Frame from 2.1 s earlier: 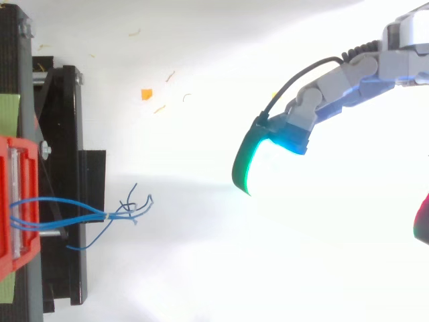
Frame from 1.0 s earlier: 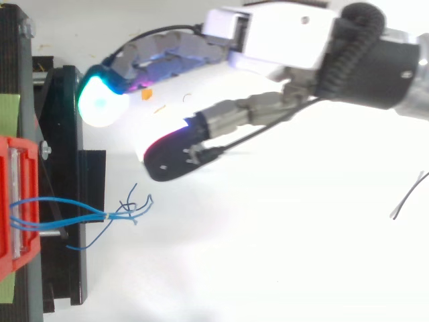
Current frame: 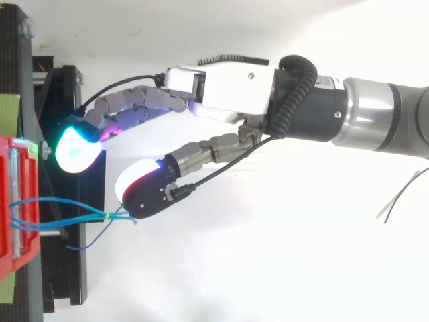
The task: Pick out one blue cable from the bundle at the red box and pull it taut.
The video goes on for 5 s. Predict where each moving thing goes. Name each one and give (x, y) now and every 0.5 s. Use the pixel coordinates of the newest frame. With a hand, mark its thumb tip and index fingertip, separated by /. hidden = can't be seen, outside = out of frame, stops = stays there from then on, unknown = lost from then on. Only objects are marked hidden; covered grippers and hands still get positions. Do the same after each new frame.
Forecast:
blue cable bundle: (79, 214) (79, 214) (81, 220) (83, 220) (83, 218) (82, 219) (80, 215) (81, 214) (81, 214) (81, 216) (82, 224)
robot hand: (123, 203)/(72, 168) (126, 281)/(73, 245) (124, 302)/(75, 270) (123, 296)/(82, 269) (121, 283)/(86, 263) (117, 271)/(87, 258) (121, 258)/(91, 246) (123, 250)/(97, 238) (122, 246)/(100, 237) (120, 245)/(104, 240) (120, 252)/(105, 255)

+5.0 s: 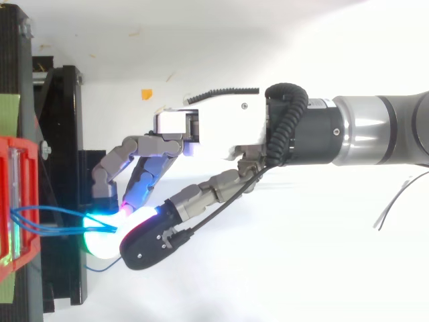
blue cable bundle: (82, 224) (82, 221) (86, 213) (89, 204) (93, 194) (96, 186) (97, 185) (98, 186) stops
robot hand: (120, 252)/(105, 255) (118, 246)/(106, 254) (125, 231)/(115, 243) (127, 220)/(116, 230) (129, 209)/(118, 217) (133, 202)/(119, 207) (140, 207)/(123, 206) (133, 191)/(125, 205) (124, 183)/(127, 203) (130, 187)/(127, 201) (148, 207)/(128, 202)

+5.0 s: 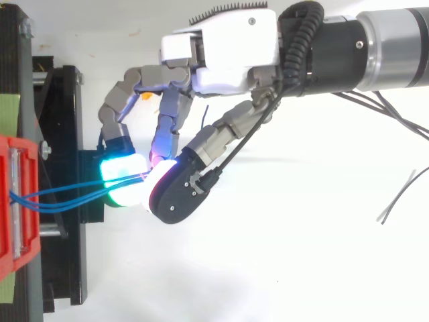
robot hand: (148, 207)/(128, 202) (153, 209)/(130, 201) (136, 190)/(135, 197) (139, 193)/(135, 196) (147, 198)/(136, 195) (148, 197)/(137, 195) (147, 194)/(136, 195) (146, 192)/(136, 195) (152, 201)/(135, 198) (158, 208)/(137, 197) (148, 192)/(136, 196)

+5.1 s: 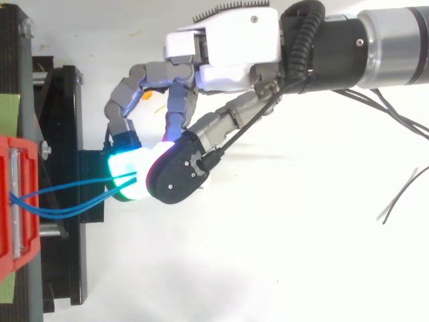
robot hand: (145, 187)/(135, 196) (147, 192)/(137, 196) (149, 197)/(138, 197) (155, 203)/(140, 199) (173, 219)/(141, 199) (160, 206)/(140, 198) (152, 199)/(140, 198) (157, 203)/(142, 198) (162, 207)/(143, 198) (177, 220)/(145, 198) (171, 214)/(142, 199)

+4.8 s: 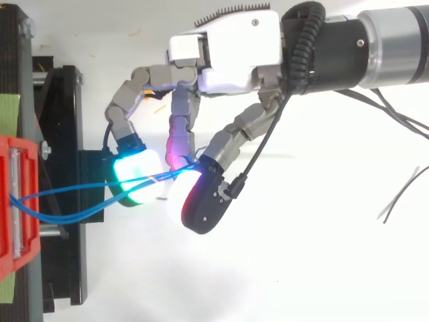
robot hand: (180, 222)/(143, 199) (158, 203)/(139, 199) (166, 211)/(138, 200) (172, 217)/(138, 201) (167, 214)/(142, 200) (164, 212)/(144, 200) (169, 213)/(140, 202) (161, 208)/(144, 201) (161, 206)/(146, 200) (168, 205)/(146, 200) (149, 191)/(146, 200)

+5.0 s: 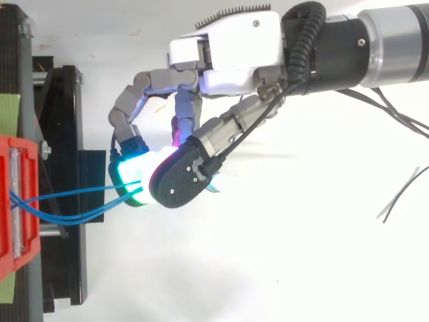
robot hand: (149, 191)/(146, 200) (152, 191)/(147, 200) (159, 197)/(150, 199) (167, 203)/(153, 197) (177, 204)/(155, 196) (180, 205)/(153, 195) (173, 200)/(149, 195) (172, 196)/(149, 196) (171, 193)/(151, 197) (175, 196)/(153, 197) (180, 200)/(156, 197)

